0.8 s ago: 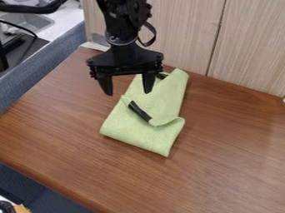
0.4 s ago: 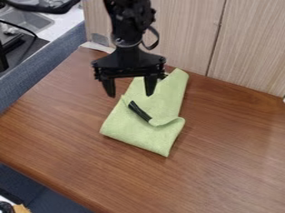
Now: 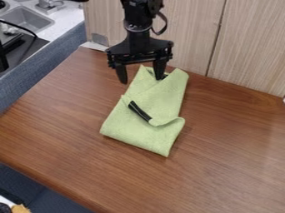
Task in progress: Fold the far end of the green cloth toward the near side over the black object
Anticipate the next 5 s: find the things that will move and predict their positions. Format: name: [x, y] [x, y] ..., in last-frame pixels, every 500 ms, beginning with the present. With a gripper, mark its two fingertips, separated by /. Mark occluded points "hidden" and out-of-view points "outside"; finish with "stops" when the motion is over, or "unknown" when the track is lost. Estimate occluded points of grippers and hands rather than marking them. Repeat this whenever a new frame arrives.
green cloth: [148, 112] [148, 112] [148, 112] [148, 111] [149, 109] [150, 107] [149, 105] [148, 108] [142, 122] [136, 130] [137, 130]
black robot gripper: [125, 83]/[159, 80] [136, 82]/[166, 75] [147, 80]/[172, 71] [153, 77]/[173, 69] [156, 73]/[169, 68] [158, 70]/[165, 68] [153, 66]/[159, 63] [144, 69]/[151, 66] [126, 103]/[135, 100] [114, 129]/[123, 126] [110, 128]/[127, 125]

